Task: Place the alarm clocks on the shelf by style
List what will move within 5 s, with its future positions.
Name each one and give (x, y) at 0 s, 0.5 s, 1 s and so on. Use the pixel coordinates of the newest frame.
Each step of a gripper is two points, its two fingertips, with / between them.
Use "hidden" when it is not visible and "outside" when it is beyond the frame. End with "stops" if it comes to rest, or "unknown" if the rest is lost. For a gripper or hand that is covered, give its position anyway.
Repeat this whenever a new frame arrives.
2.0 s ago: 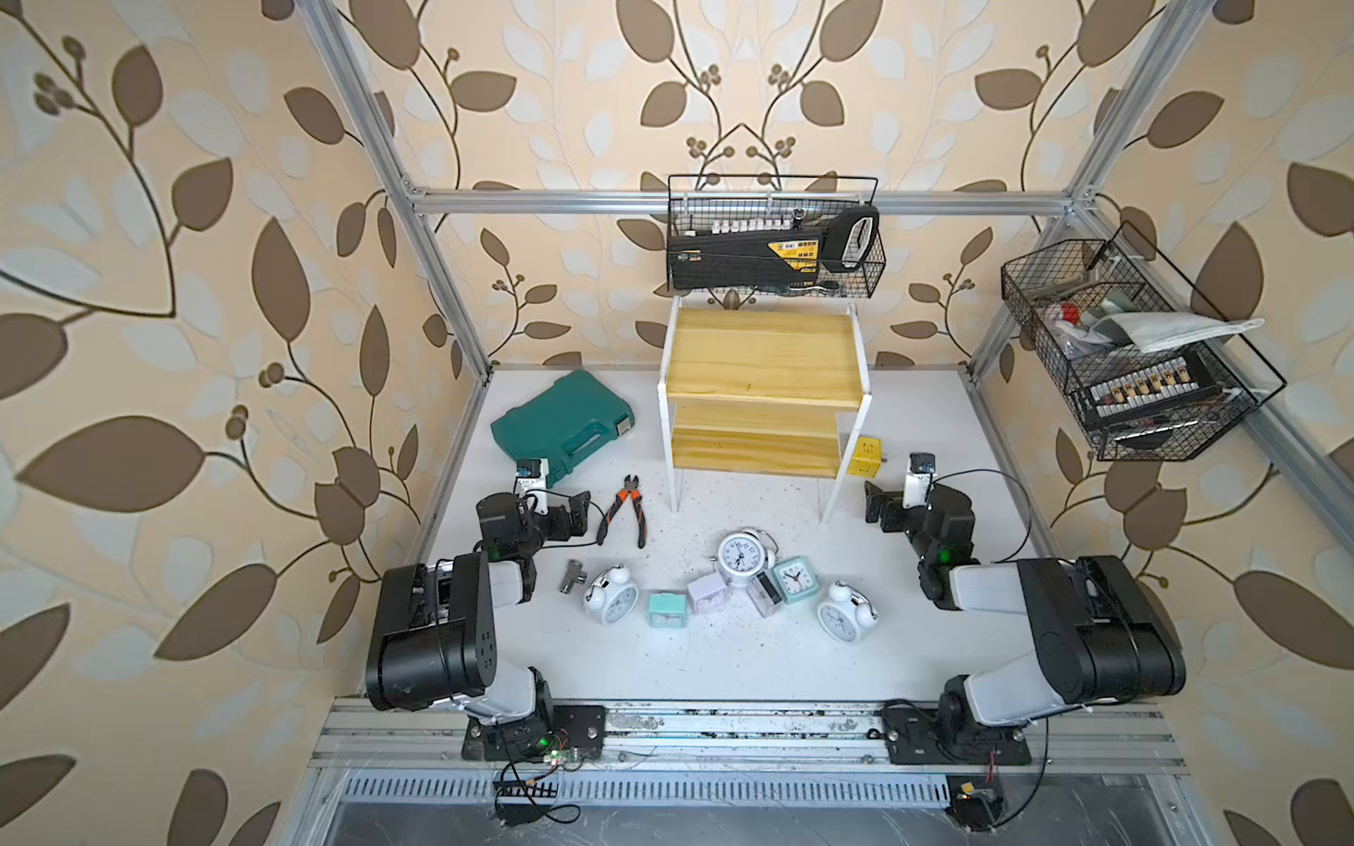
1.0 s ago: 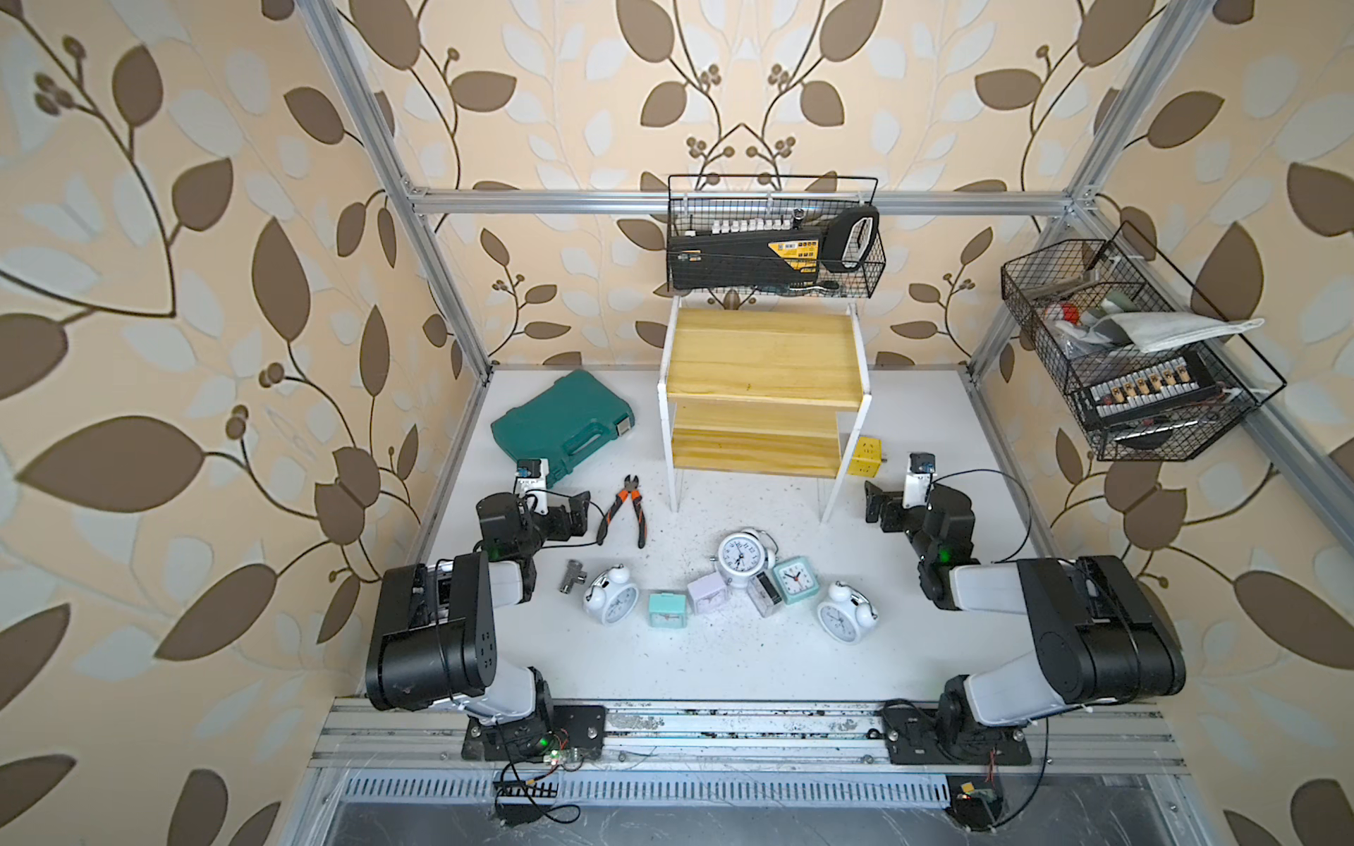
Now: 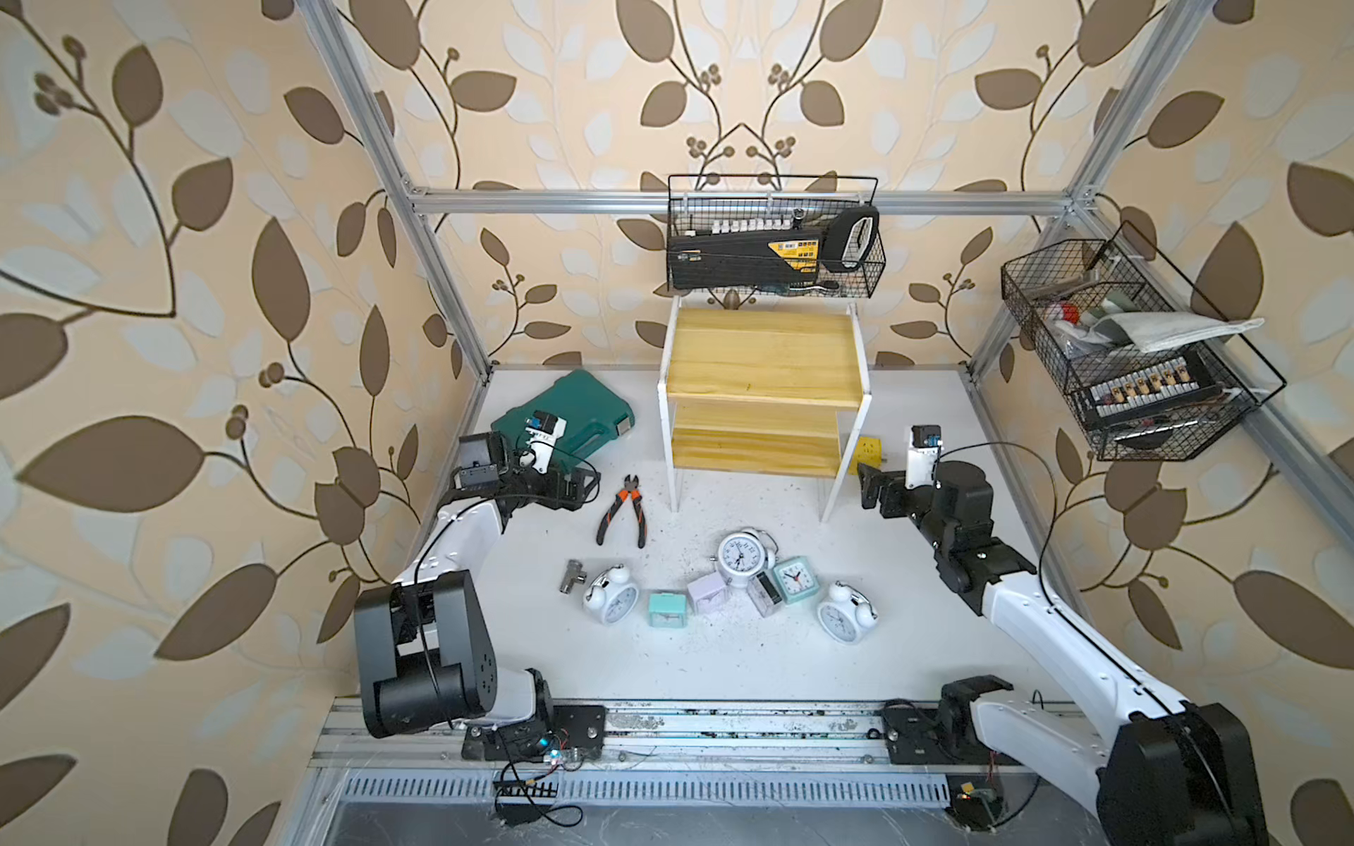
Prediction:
wooden two-tier shelf: (762, 398) (750, 400) (739, 403) (728, 406) (745, 400) (762, 395) (773, 392) stops
mint square alarm clock: (666, 609) (666, 609) (666, 609) (666, 609) (666, 609) (666, 609) (666, 609) (666, 607) (672, 593) (678, 576) (684, 563)
robot's left gripper: (556, 464)/(597, 476) (592, 495)/(617, 522) (613, 518)/(634, 553) (623, 526)/(643, 562) (632, 541)/(649, 577) (646, 562)/(659, 598) (653, 585)/(662, 622) (656, 596)/(661, 621) (655, 598)/(658, 614) (657, 571)/(659, 589) (669, 555)/(671, 573)
robot's right gripper: (861, 466)/(915, 462) (803, 511)/(853, 494) (804, 526)/(851, 506) (780, 514)/(823, 499) (812, 485)/(859, 485) (832, 469)/(878, 477) (844, 462)/(890, 475) (838, 468)/(881, 478) (799, 500)/(838, 490) (759, 551)/(783, 512) (730, 576)/(741, 534)

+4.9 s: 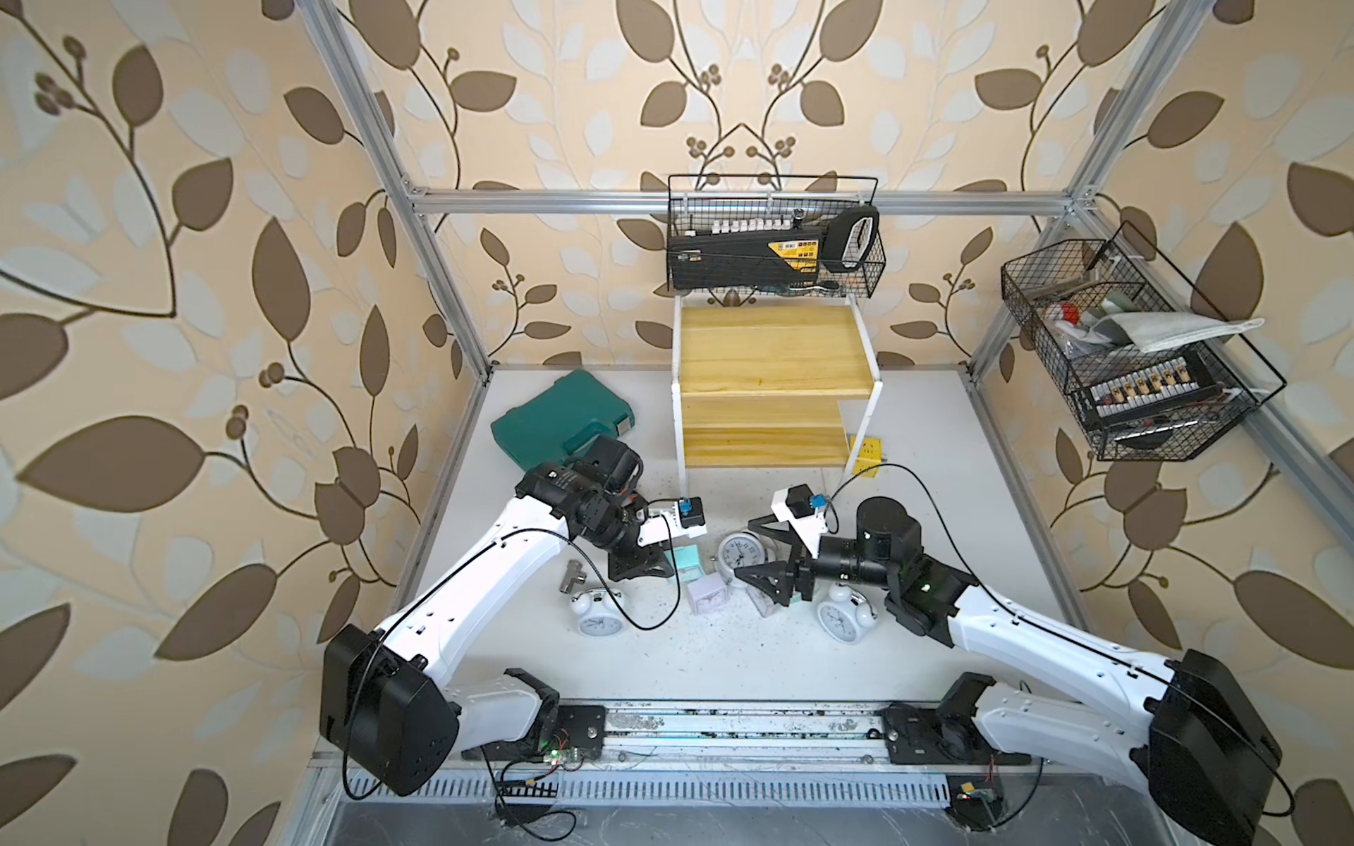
mint square alarm clock: (683, 563) (685, 565) (686, 568) (688, 571) (707, 535) (727, 483) (721, 449) (709, 439) stops
robot's left gripper: (669, 555)/(670, 573) (672, 559)/(673, 577) (673, 562)/(674, 579) (673, 564)/(674, 582) (675, 545)/(678, 584) (659, 524)/(672, 562) stops
robot's right gripper: (736, 572)/(749, 529) (712, 579)/(718, 548) (701, 584)/(704, 557) (694, 578)/(696, 560) (707, 554)/(709, 538) (743, 487)/(750, 474) (732, 453)/(741, 443) (713, 443)/(724, 434) (705, 442)/(718, 429) (706, 447)/(728, 427) (712, 449)/(735, 431)

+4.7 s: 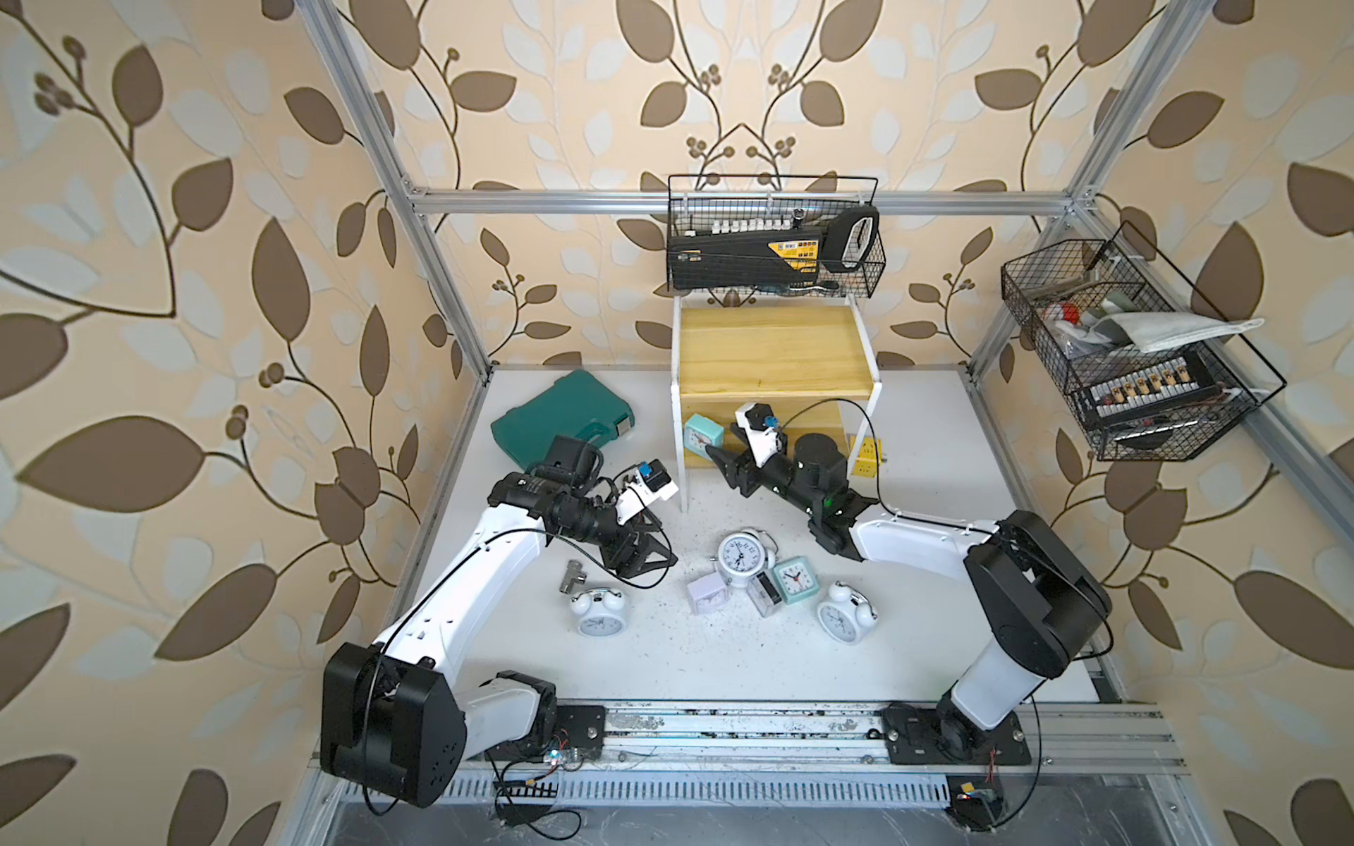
robot's left gripper: (660, 527)/(674, 560) (659, 527)/(674, 560) (661, 528)/(675, 562) (671, 550)/(686, 586) (679, 571)/(694, 603) (689, 590)/(700, 619) (690, 591)/(698, 612) stops
robot's right gripper: (708, 447)/(731, 428) (716, 448)/(736, 433) (718, 442)/(730, 433) (721, 453)/(748, 434) (744, 478)/(775, 460) (755, 497)/(785, 481) (752, 512)/(779, 495) (746, 535)/(767, 515) (736, 567)/(749, 540) (721, 592)/(726, 564) (709, 595)/(712, 573)

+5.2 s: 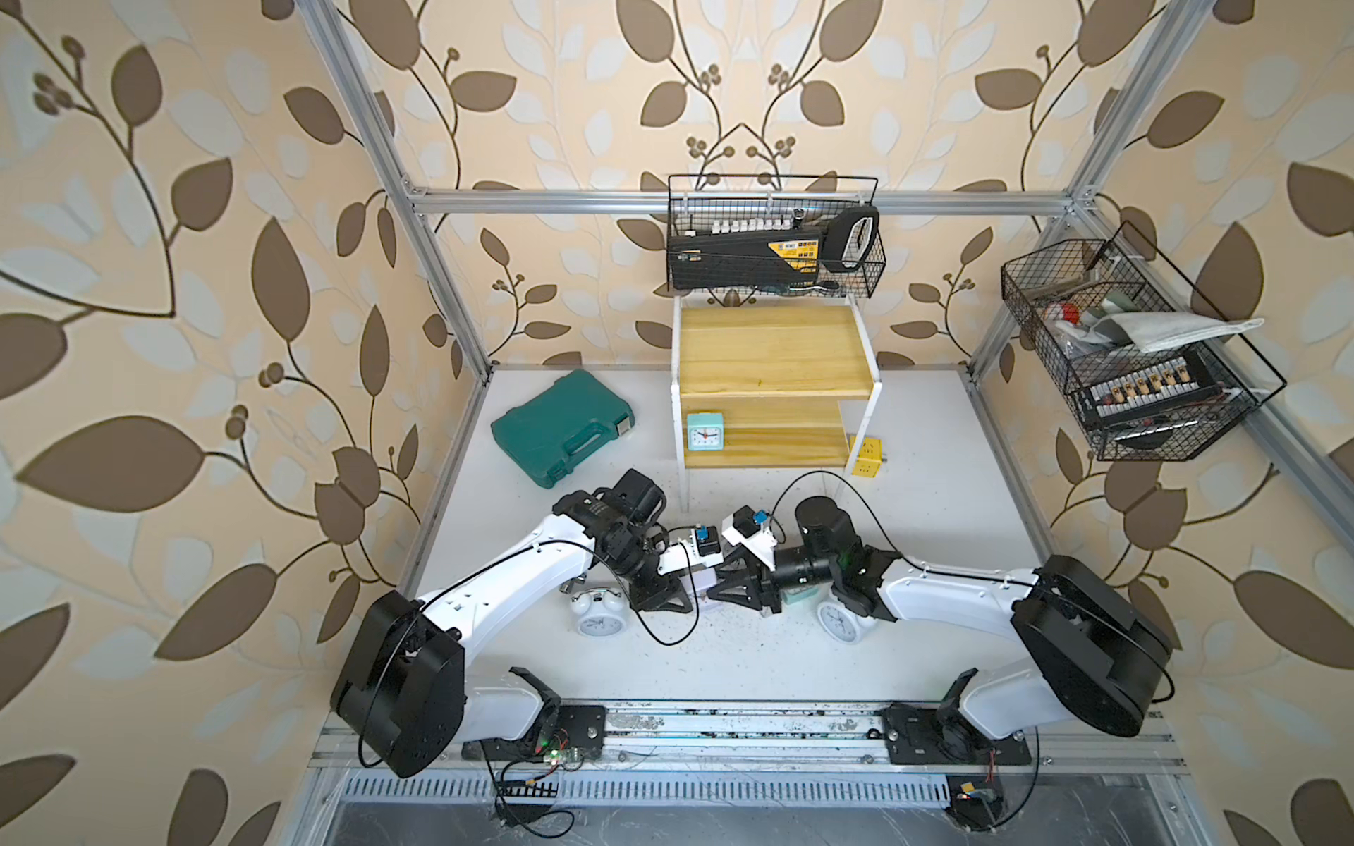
lilac square alarm clock: (702, 586) (711, 571) (736, 522) (752, 477) (758, 445) (749, 436) stops
robot's left gripper: (687, 591)/(689, 608) (686, 584)/(691, 617) (673, 558)/(683, 590) (669, 552)/(680, 582) stops
robot's right gripper: (709, 592)/(710, 576) (712, 587)/(713, 573) (745, 527)/(751, 515) (768, 465)/(778, 456) (763, 447)/(774, 439) (751, 441)/(762, 433) (743, 444)/(762, 431) (742, 450)/(766, 434) (748, 456)/(770, 442) (754, 452)/(766, 445) (752, 445)/(760, 440)

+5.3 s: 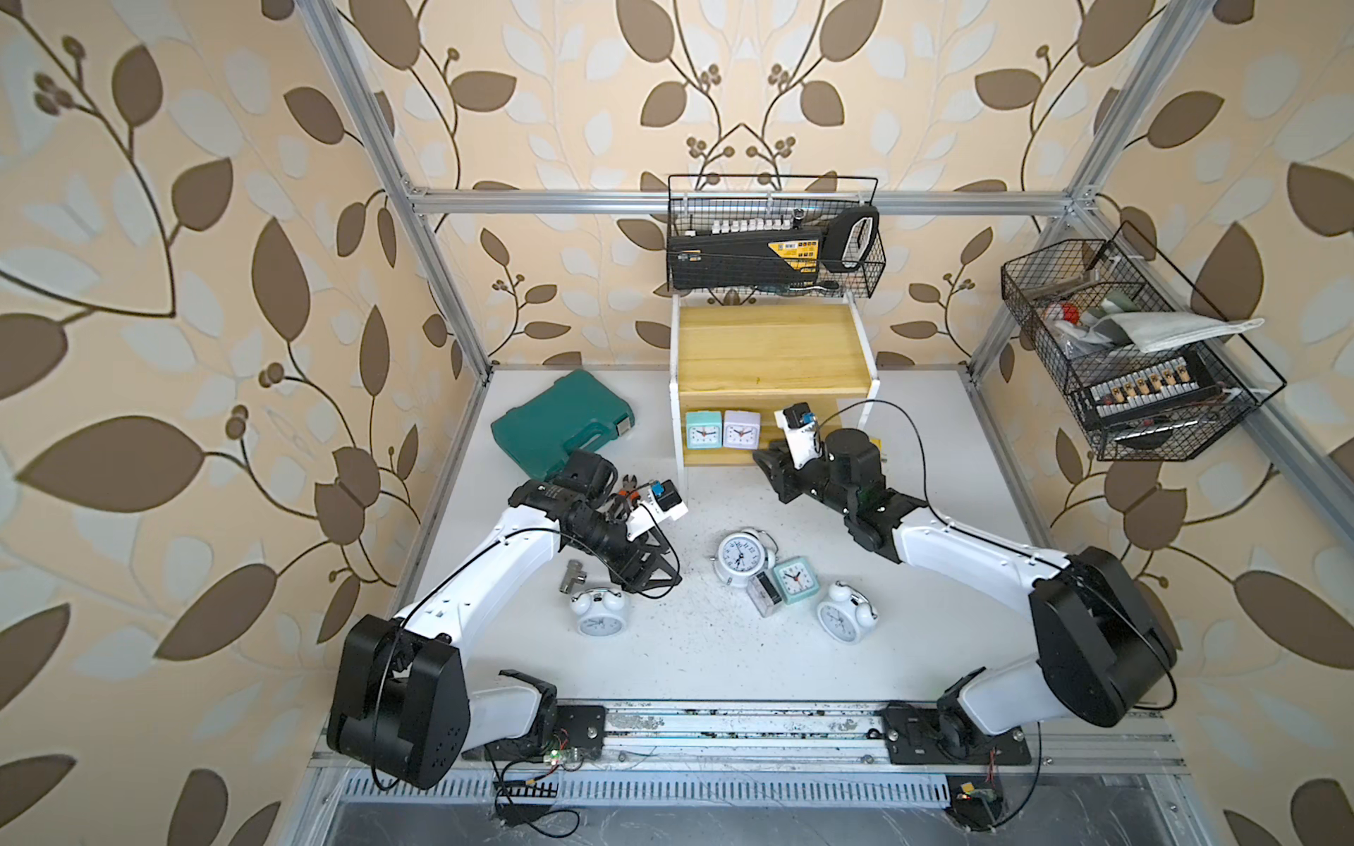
grey square alarm clock: (764, 594) (764, 594) hidden hidden (760, 596) (745, 595) (715, 582) (699, 582) (696, 582) (695, 566) (694, 548)
robot's left gripper: (667, 550)/(678, 580) (667, 550)/(679, 581) (667, 551)/(679, 581) (667, 551)/(679, 581) (669, 552)/(680, 582) (673, 558)/(683, 586) (676, 562)/(685, 589) (680, 570)/(684, 591) (681, 575)/(682, 586) (681, 564)/(683, 574) (675, 543)/(677, 551)
robot's right gripper: (755, 455)/(769, 447) (752, 512)/(773, 500) (753, 595)/(780, 579) (756, 612)/(780, 597) (760, 606)/(774, 597) (749, 603)/(760, 594) (725, 587)/(731, 579) (709, 587)/(712, 580) (708, 587)/(710, 579) (717, 580)/(724, 567) (714, 559)/(722, 551)

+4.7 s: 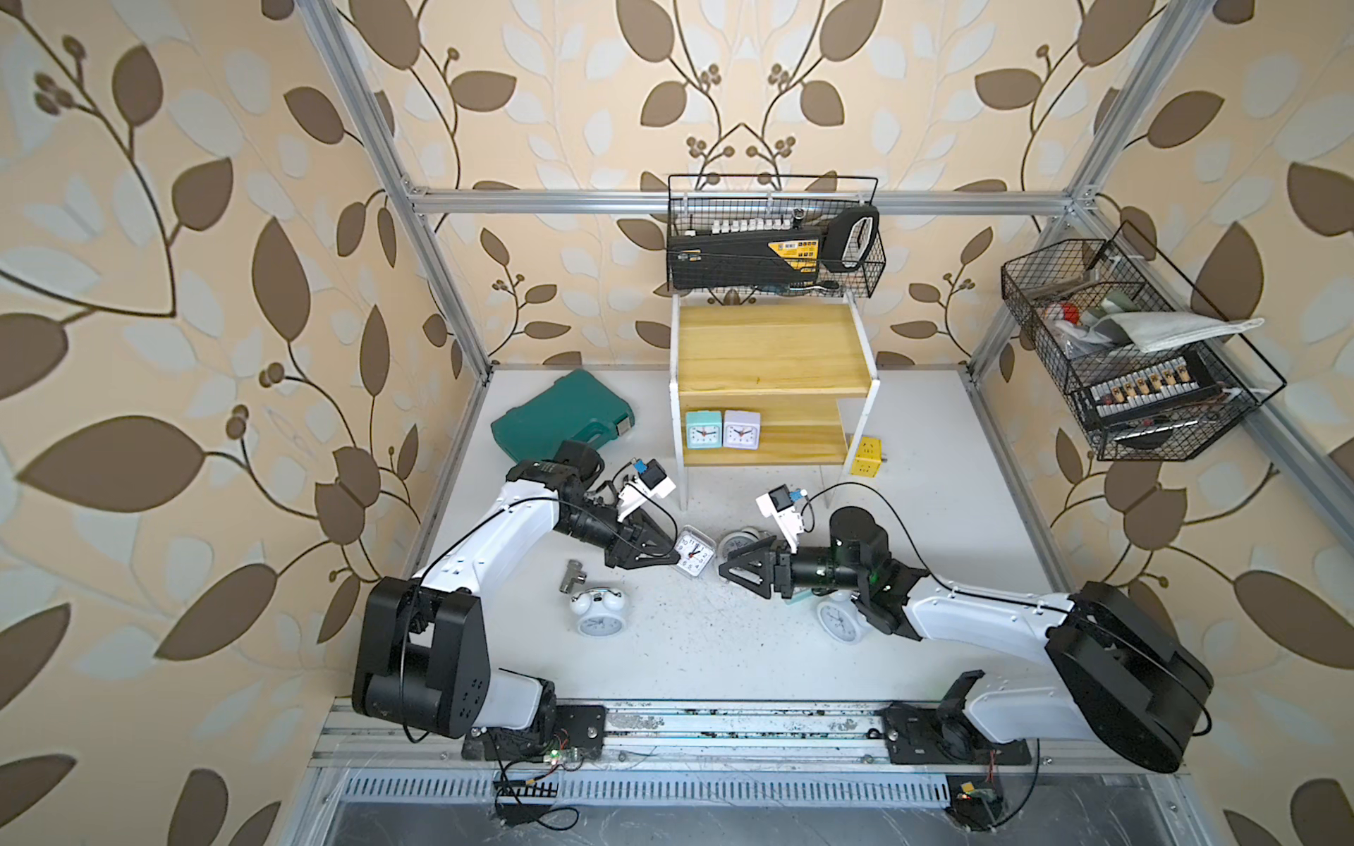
grey square alarm clock: (694, 552) (694, 545) (694, 544) (705, 535) (745, 503) (775, 475) (776, 456) (777, 438) stops
robot's right gripper: (721, 570)/(729, 560) (706, 559)/(713, 551) (702, 553)/(707, 546) (704, 554)/(707, 549) (737, 523)/(744, 516) (786, 480)/(797, 474) (785, 459)/(796, 454) (780, 448)/(793, 442) (778, 449)/(805, 439) (785, 451)/(808, 444) (789, 454)/(804, 450)

